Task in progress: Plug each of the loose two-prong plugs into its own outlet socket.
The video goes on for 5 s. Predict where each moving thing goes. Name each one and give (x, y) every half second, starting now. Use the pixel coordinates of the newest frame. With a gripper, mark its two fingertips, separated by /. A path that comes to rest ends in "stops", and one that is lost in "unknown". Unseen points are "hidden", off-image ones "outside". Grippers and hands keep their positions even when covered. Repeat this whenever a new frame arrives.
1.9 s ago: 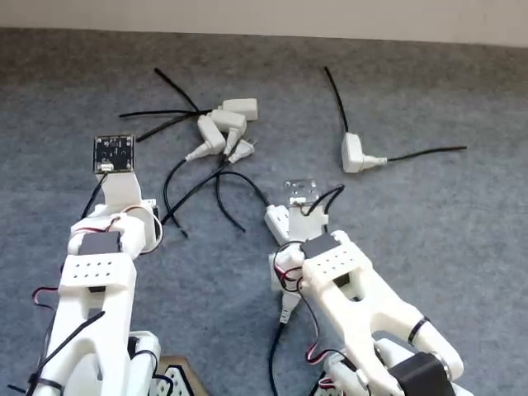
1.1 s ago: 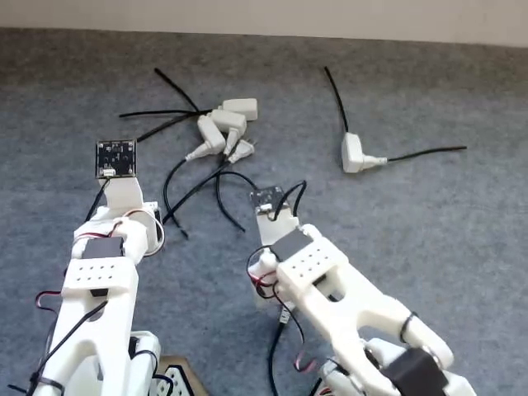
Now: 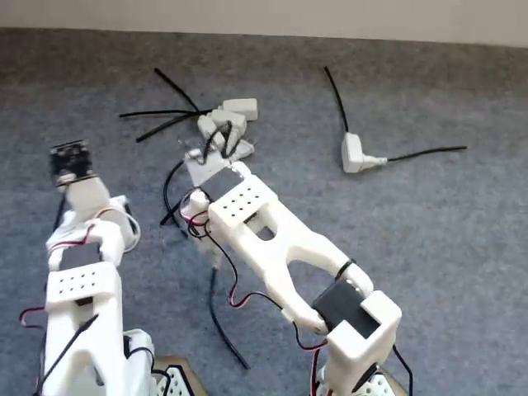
white two-prong plug with black cord: (215, 254) (217, 251) (218, 248) (218, 246) (217, 246) (221, 245) (217, 247) (220, 249) (226, 250) (244, 238) (270, 198)
left gripper: (104, 229)/(119, 225) (134, 229)/(151, 228) (165, 229)/(184, 232) (189, 232)/(210, 238) (202, 240)/(224, 247) (210, 240)/(229, 247) (210, 243)/(227, 249) (213, 243)/(230, 251) (221, 244)/(236, 253) (238, 232)/(254, 242) (262, 195)/(281, 206)
right gripper: (207, 255)/(226, 246) (250, 233)/(280, 224) (292, 211)/(335, 203) (330, 208)/(381, 202) (355, 227)/(408, 227) (355, 227)/(408, 227) (355, 227)/(408, 227) (355, 227)/(408, 227) (361, 226)/(414, 228) (384, 220)/(438, 230) (375, 219)/(424, 224)

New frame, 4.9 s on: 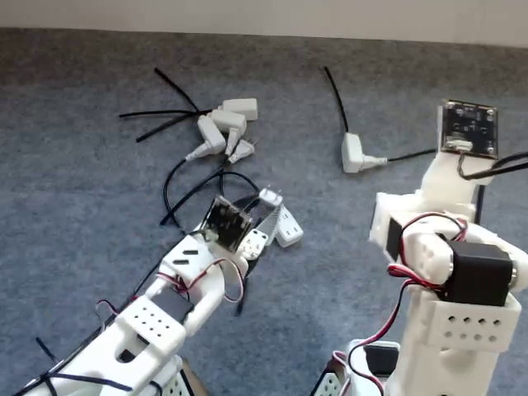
white two-prong plug with black cord: (268, 198) (276, 200) (283, 201) (280, 205) (286, 215) (255, 196) (182, 175) (143, 180) stops
white outlet socket with black cord: (283, 225) (283, 225) (283, 225) (283, 225) (283, 225) (283, 225) (283, 225) (286, 223) (293, 218) (276, 220) (263, 242)
left gripper: (261, 195)/(280, 205) (269, 197)/(285, 208) (276, 199)/(291, 210) (275, 200)/(289, 213) (282, 207)/(300, 219) (247, 191)/(267, 198) (173, 175)/(193, 174) (134, 181)/(153, 177) stops
right gripper: (384, 220)/(436, 227) (335, 215)/(380, 211) (285, 210)/(324, 196) (286, 202)/(330, 189) (309, 188)/(355, 181) (344, 170)/(389, 168) (325, 200)/(364, 193) (282, 221)/(313, 207) (286, 224)/(311, 209) (267, 229)/(290, 214) (254, 249)/(276, 235)

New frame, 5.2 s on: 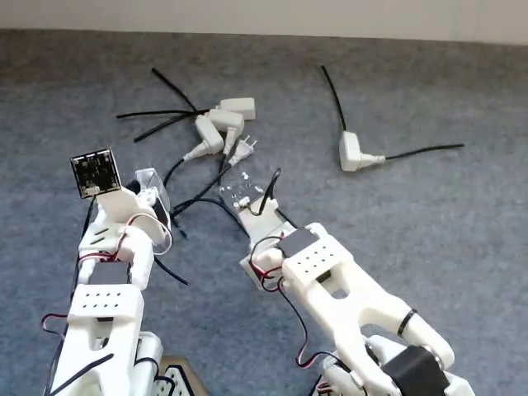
white two-prong plug with black cord: (146, 180) (146, 180) (148, 180) (150, 179) (152, 179) (173, 178) (195, 178) (209, 174) (221, 181) (234, 197) (247, 212)
white outlet socket with black cord: (263, 255) (263, 245) (261, 238) (260, 231) (258, 225) stops
left gripper: (136, 181)/(156, 177) (136, 181)/(156, 177) (138, 180)/(158, 176) (139, 180)/(160, 175) (141, 179)/(162, 175) (163, 177)/(184, 176) (184, 176)/(206, 176) (199, 172)/(220, 175) (212, 179)/(231, 185) (226, 193)/(244, 200) (239, 208)/(256, 215)
right gripper: (254, 262)/(276, 247) (254, 254)/(276, 241) (252, 240)/(276, 234) (249, 226)/(276, 228) (246, 212)/(276, 221) (307, 188)/(343, 201) (368, 164)/(410, 181) (419, 207)/(450, 230) (432, 276)/(449, 300) (428, 289)/(443, 310) (423, 301)/(437, 321)

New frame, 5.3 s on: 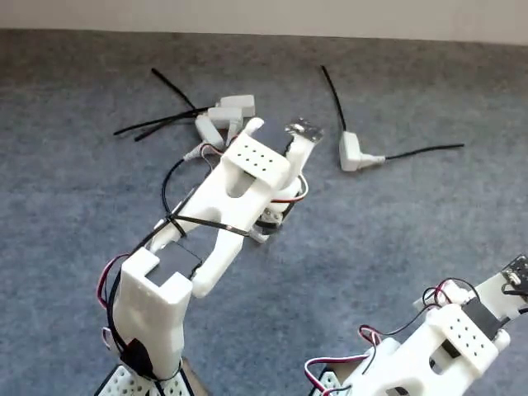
white two-prong plug with black cord: (255, 221) (251, 224) (254, 219) (258, 215) (258, 211) (253, 166) stops
white outlet socket with black cord: (261, 223) (261, 223) (263, 220) (263, 219) (264, 215) (263, 152) (263, 148) (261, 148) (258, 148) stops
left gripper: (248, 216)/(264, 224) (243, 219)/(260, 228) (247, 214)/(263, 223) (249, 210)/(267, 219) (250, 207)/(268, 215) (245, 159)/(264, 167) (237, 147)/(267, 154) (182, 166)/(224, 169) (116, 192)/(170, 190) (50, 218)/(116, 211) (33, 291)/(104, 280)
right gripper: (420, 309)/(433, 327) (418, 309)/(431, 328) (418, 309)/(431, 328) (418, 309)/(431, 328) (418, 309)/(431, 328) (418, 309)/(431, 328) (415, 311)/(429, 330) (406, 289)/(431, 307) (396, 261)/(434, 278) (386, 233)/(437, 249) (416, 263)/(482, 281)

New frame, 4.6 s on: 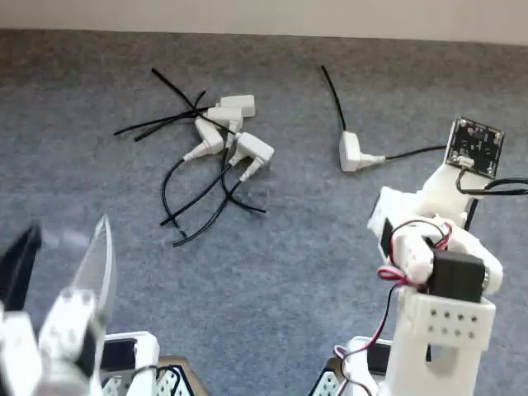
left gripper: (36, 224)/(106, 215) (32, 308)/(103, 296) (45, 329)/(110, 316) (90, 266)/(138, 258) (126, 245)/(159, 241) (132, 261)/(156, 258) (137, 276)/(152, 275) stops
right gripper: (384, 227)/(437, 243) (424, 272)/(493, 290) (427, 291)/(505, 308) (388, 267)/(455, 280) (371, 253)/(421, 262) (365, 263)/(401, 268) (360, 273)/(382, 274) stops

